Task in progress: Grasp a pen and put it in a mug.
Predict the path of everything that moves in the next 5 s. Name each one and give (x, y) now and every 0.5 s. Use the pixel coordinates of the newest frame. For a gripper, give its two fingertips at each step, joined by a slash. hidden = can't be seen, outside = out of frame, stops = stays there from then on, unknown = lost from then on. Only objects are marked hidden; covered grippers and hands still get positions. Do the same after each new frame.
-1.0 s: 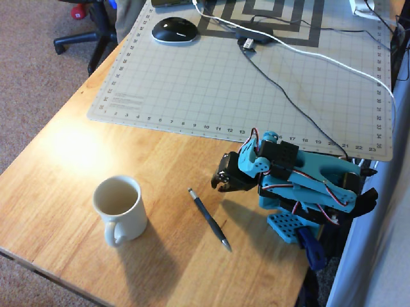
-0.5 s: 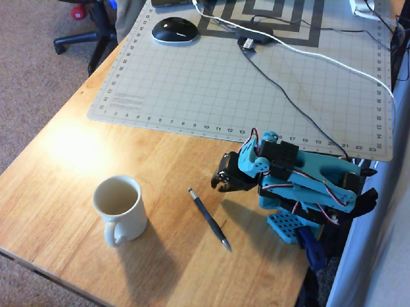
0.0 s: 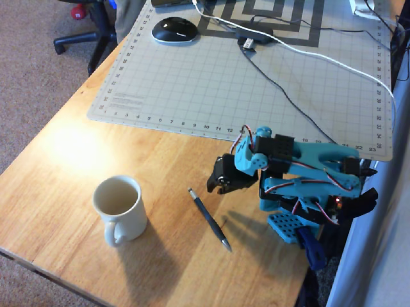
black pen with silver ends: (209, 219) (209, 219) (209, 219) (209, 219) (214, 216) (218, 213) (215, 209) (177, 186) (139, 146) (139, 141) (119, 148)
gripper: (217, 193)/(212, 192) (209, 183)/(197, 189) (215, 194)/(203, 203) (216, 201)/(205, 211) (216, 204)/(206, 213) (216, 203)/(212, 207) (208, 199)/(206, 201) (174, 176)/(172, 177) (140, 135)/(139, 135) (138, 134)/(137, 137) (117, 141)/(117, 144)

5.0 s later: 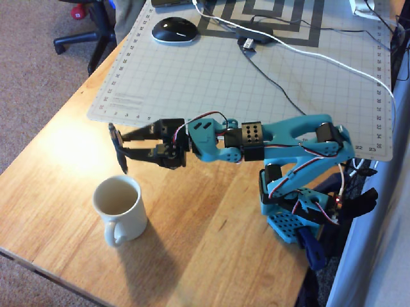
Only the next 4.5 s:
black pen with silver ends: (119, 148) (113, 173) (111, 185) (110, 195) (110, 200) stops
gripper: (117, 141)/(117, 144) (108, 164)/(108, 167) (109, 178)/(109, 189) (115, 147)/(112, 163) (140, 146)/(135, 148) (165, 157)/(160, 155) (183, 173)/(180, 171) (202, 190)/(201, 189) (218, 190)/(217, 189) (218, 190)/(217, 189)

